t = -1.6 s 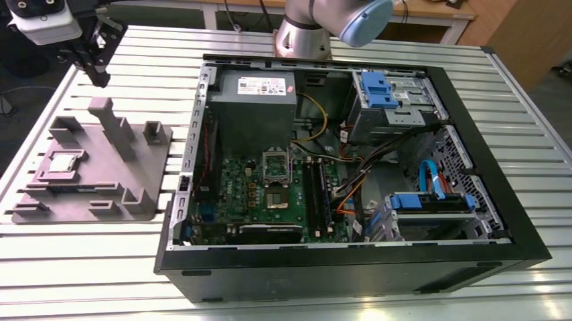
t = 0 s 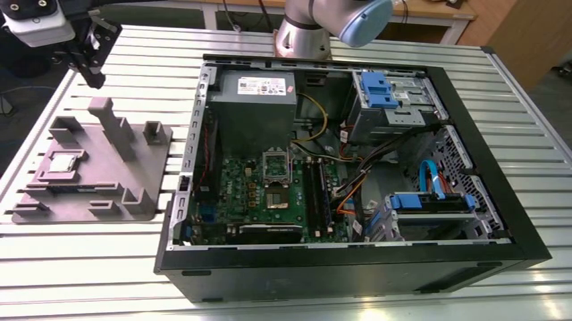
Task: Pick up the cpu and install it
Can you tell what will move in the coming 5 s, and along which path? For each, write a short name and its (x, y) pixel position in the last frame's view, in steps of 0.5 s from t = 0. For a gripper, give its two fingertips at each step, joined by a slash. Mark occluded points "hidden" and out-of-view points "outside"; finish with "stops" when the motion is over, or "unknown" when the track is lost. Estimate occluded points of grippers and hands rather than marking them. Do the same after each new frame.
black robot gripper: (94, 87)/(100, 86) (91, 87)/(97, 86) (87, 87)/(94, 86) (83, 88)/(90, 86) (79, 88)/(85, 86) (75, 88)/(81, 86) (71, 88)/(77, 86) (68, 89)/(74, 87) (65, 90)/(71, 88) (62, 90)/(68, 88) (59, 91)/(65, 89)

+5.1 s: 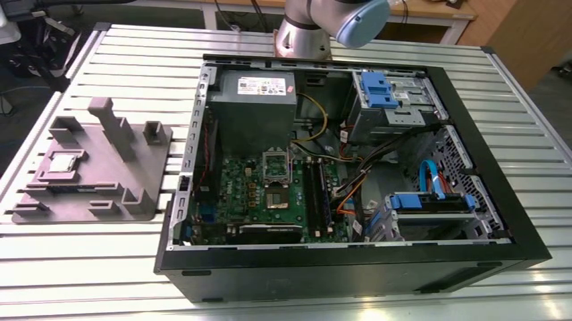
black robot gripper: (58, 91)/(64, 89) (56, 91)/(62, 89) (53, 91)/(59, 90) (51, 92)/(56, 90) (46, 92)/(52, 90) (40, 93)/(45, 91) (35, 93)/(40, 91) (30, 93)/(35, 91) (26, 94)/(30, 92) (21, 94)/(25, 92) (14, 94)/(19, 92)

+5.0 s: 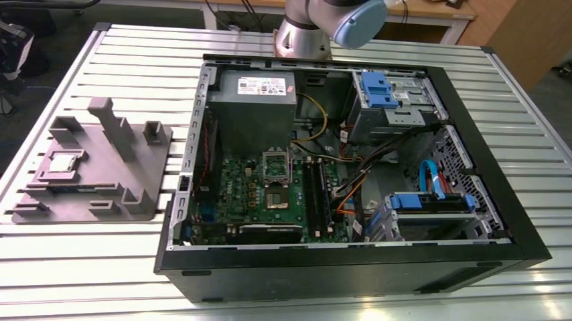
black robot gripper: (14, 94)/(19, 92) (9, 94)/(14, 92) (7, 95)/(11, 92) (9, 95)/(13, 92) (10, 95)/(14, 92) (12, 95)/(16, 92) (17, 94)/(20, 91) (22, 93)/(25, 91) (27, 93)/(30, 90) stops

